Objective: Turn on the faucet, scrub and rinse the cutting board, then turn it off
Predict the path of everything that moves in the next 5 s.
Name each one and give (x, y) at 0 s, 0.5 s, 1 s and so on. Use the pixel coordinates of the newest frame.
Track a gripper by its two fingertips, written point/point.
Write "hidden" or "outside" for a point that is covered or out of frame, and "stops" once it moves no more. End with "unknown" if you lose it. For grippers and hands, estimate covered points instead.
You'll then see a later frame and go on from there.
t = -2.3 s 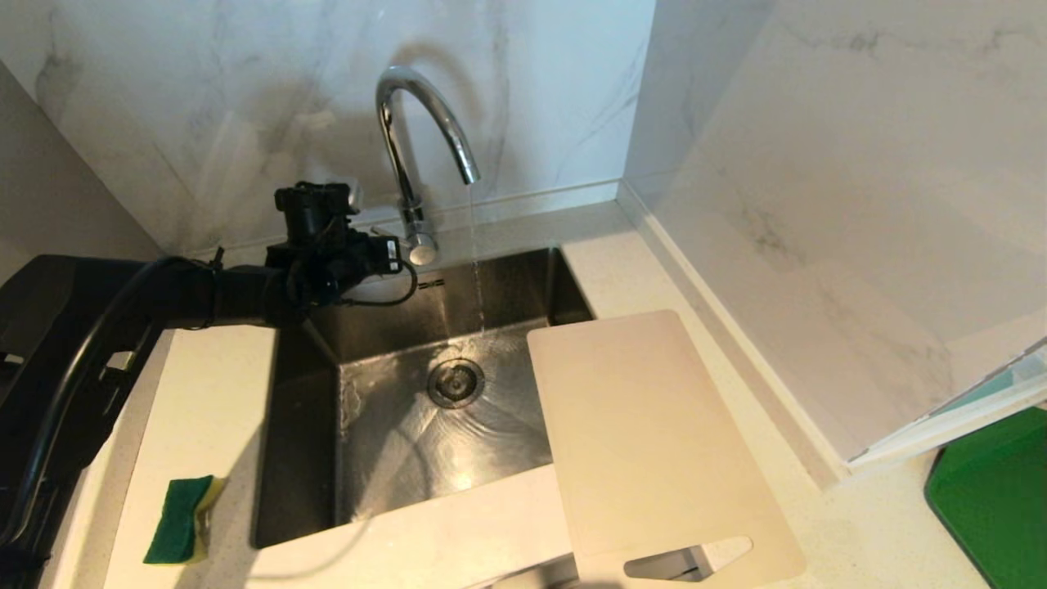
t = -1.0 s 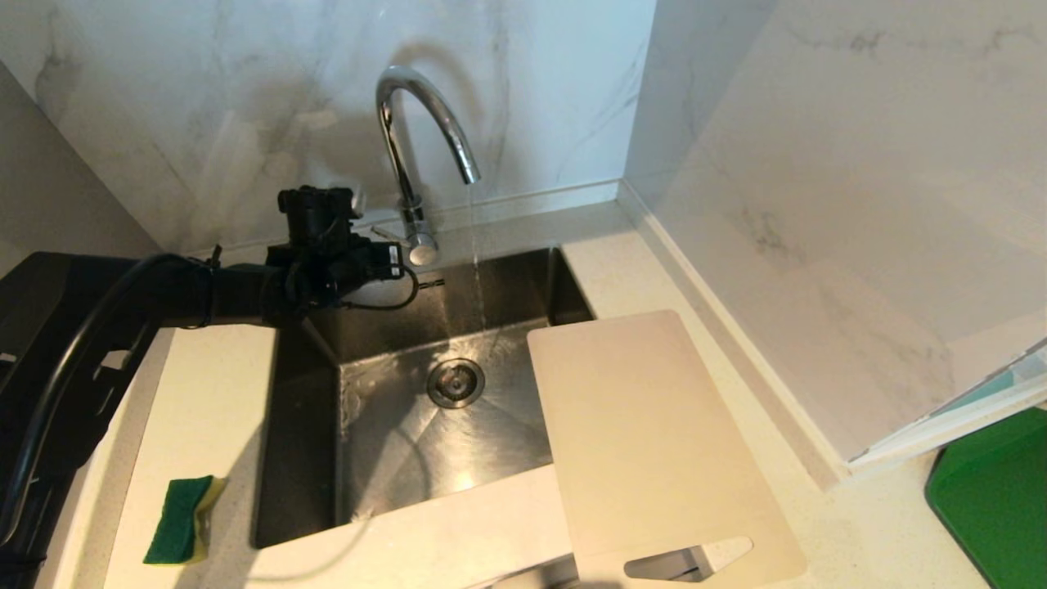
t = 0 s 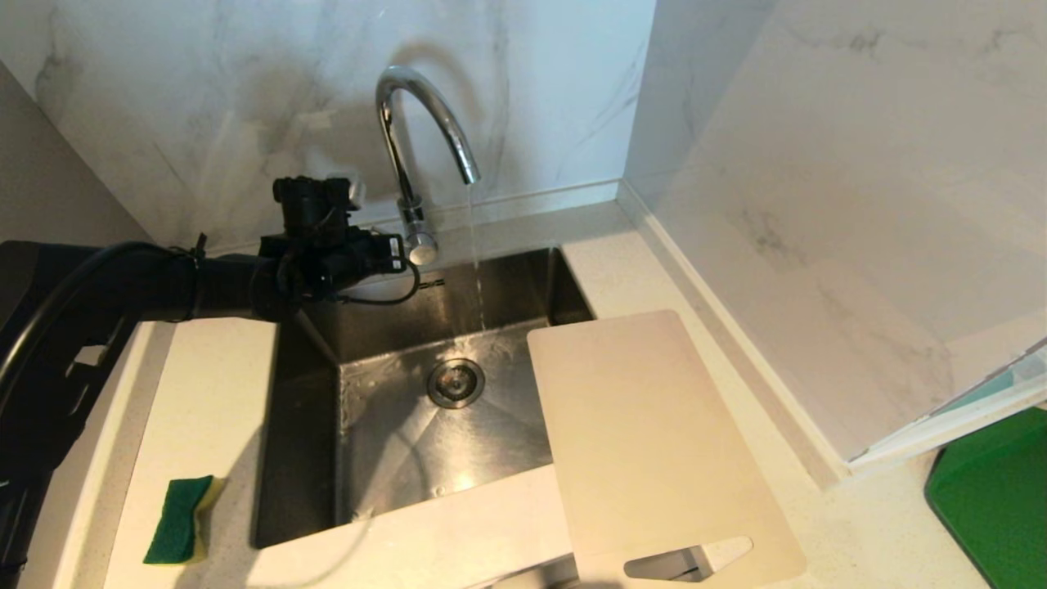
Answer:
robot's left gripper: (389, 245)/(390, 244) (388, 242)/(390, 242) (385, 237)/(386, 237) (383, 234)/(384, 234) (383, 248)/(385, 248) (357, 279)/(358, 278) (282, 280)/(284, 281) (164, 307)/(166, 307) (61, 374)/(63, 374) outside outside

